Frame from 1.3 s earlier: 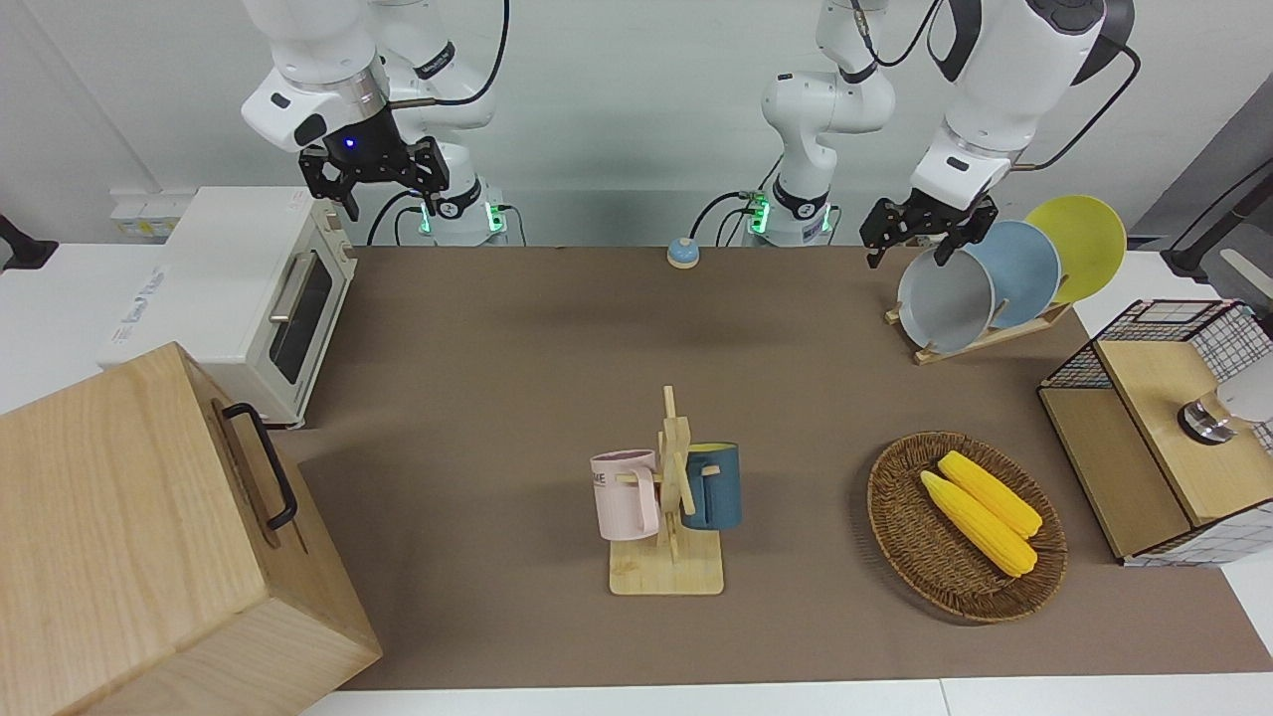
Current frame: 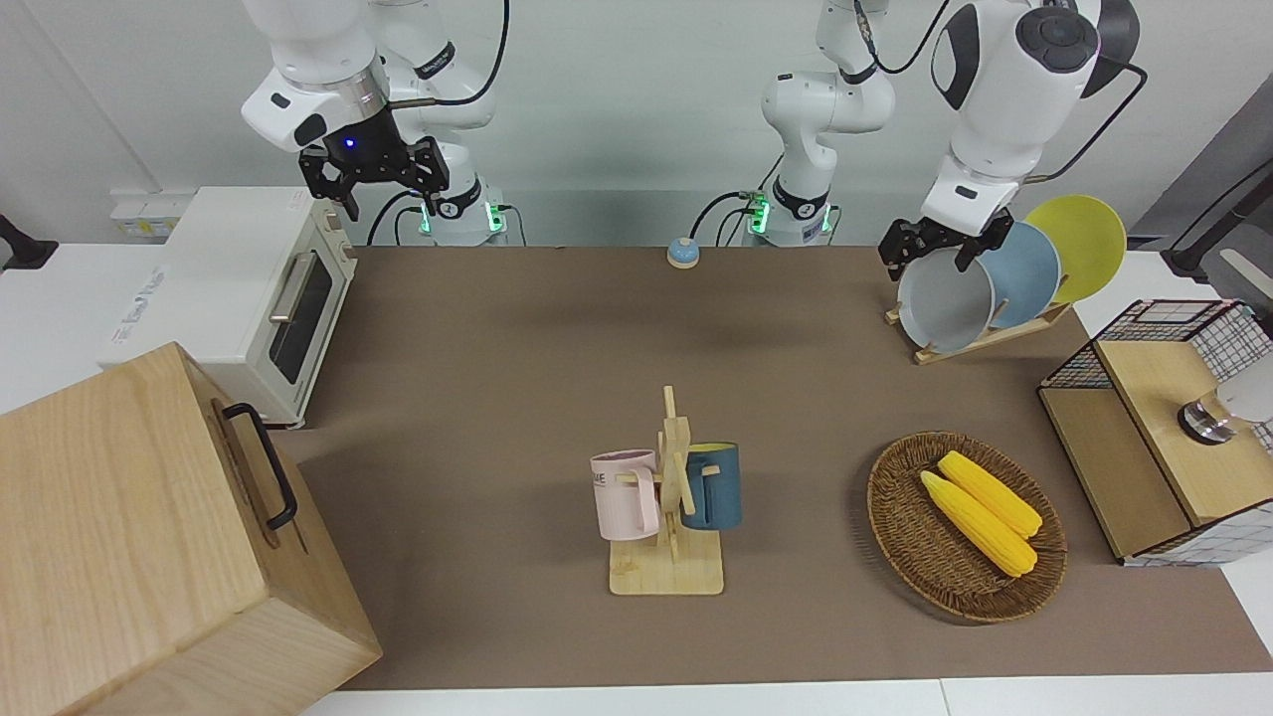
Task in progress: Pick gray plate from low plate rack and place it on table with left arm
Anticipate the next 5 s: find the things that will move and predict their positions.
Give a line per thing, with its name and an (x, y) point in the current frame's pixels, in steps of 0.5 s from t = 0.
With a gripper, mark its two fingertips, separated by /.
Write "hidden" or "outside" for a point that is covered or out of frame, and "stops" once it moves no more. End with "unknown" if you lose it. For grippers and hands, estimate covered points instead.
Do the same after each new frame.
gray plate: (945, 300) (945, 300) (945, 300) (945, 300) (950, 298) (921, 300) (868, 307) (815, 314) (795, 333) (782, 350) (778, 361)
robot's left gripper: (897, 275)/(959, 266) (950, 282)/(1009, 265) (955, 284)/(1010, 267) (967, 286)/(987, 280) (976, 283)/(984, 281) (984, 270)/(992, 268) (932, 277)/(940, 275) (848, 297)/(855, 295) (818, 316)/(826, 314) (805, 318)/(847, 310) (829, 320)/(878, 309)

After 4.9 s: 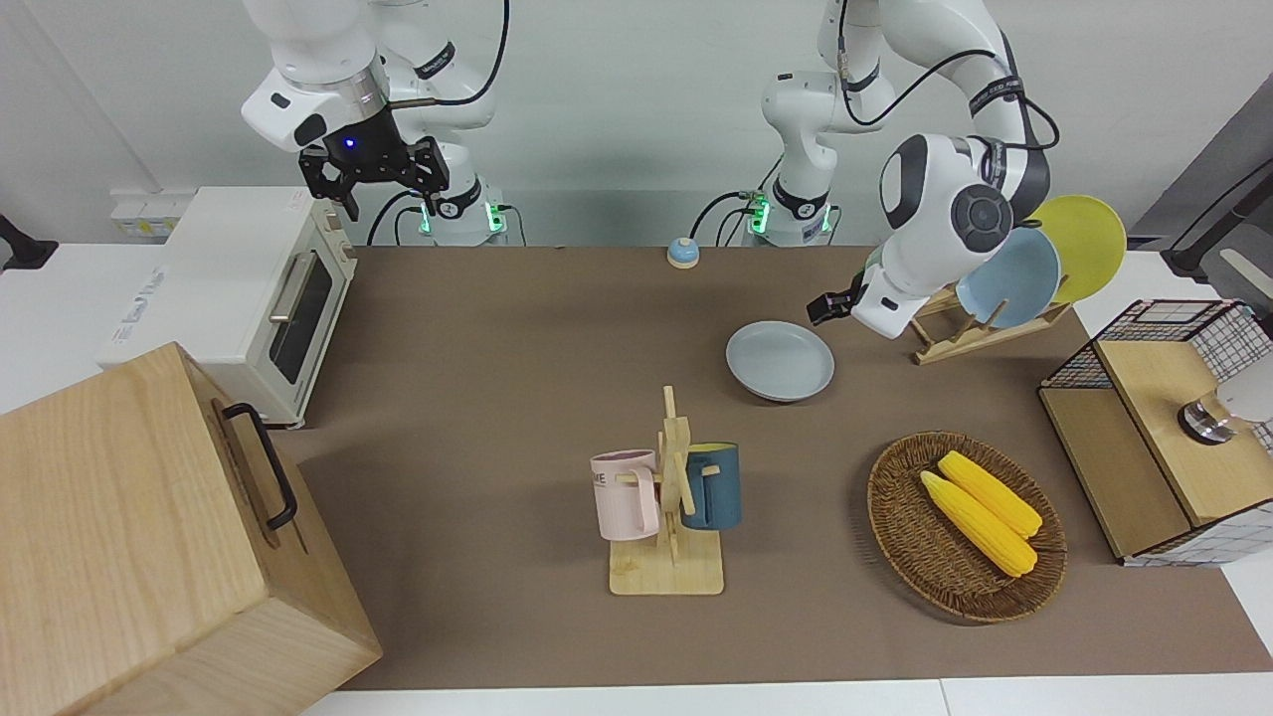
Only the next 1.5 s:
robot's left gripper: (817, 319)/(865, 309) (864, 323)/(918, 311) (895, 305)/(956, 305) unknown

